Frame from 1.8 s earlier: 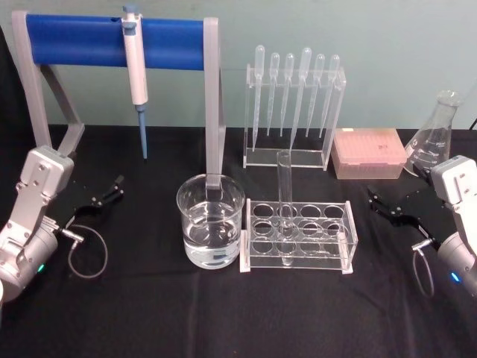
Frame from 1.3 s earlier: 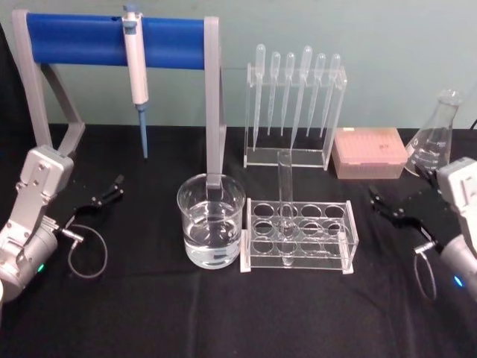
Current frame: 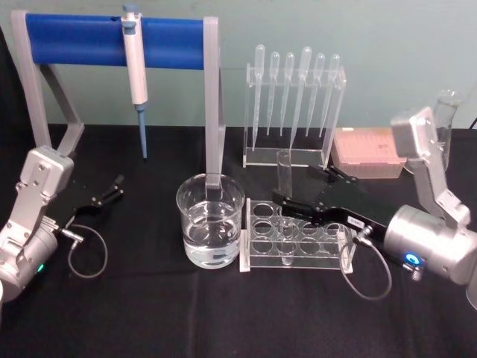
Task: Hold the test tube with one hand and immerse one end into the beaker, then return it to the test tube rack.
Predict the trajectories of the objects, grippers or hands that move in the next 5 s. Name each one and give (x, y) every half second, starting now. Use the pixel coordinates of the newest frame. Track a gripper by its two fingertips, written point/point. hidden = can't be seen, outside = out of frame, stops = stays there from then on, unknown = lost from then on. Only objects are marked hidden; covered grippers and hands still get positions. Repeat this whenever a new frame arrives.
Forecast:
glass test tube: (285, 208) (285, 208) (286, 205) (288, 199) (292, 172) (292, 154) stops
robot's right gripper: (276, 199)/(309, 173) (260, 191)/(291, 167) (262, 188)/(280, 175) (272, 179)/(280, 174) (274, 142)/(283, 135) (275, 132)/(284, 124) stops

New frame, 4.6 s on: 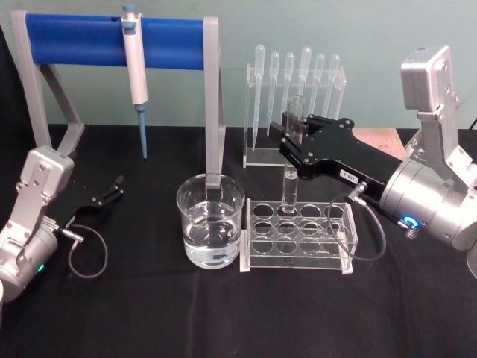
glass test tube: (292, 154) (292, 154) (292, 154) (292, 154) (292, 154) (280, 148) (230, 131) (212, 148) (204, 177) (206, 188) (208, 190)
robot's right gripper: (274, 132)/(283, 124) (274, 132)/(283, 124) (274, 132)/(283, 124) (274, 132)/(283, 124) (274, 132)/(283, 124) (260, 126)/(269, 118) (210, 108)/(219, 101) (193, 128)/(202, 121) (186, 156)/(194, 148) (189, 167)/(197, 160) (192, 172)/(200, 165)

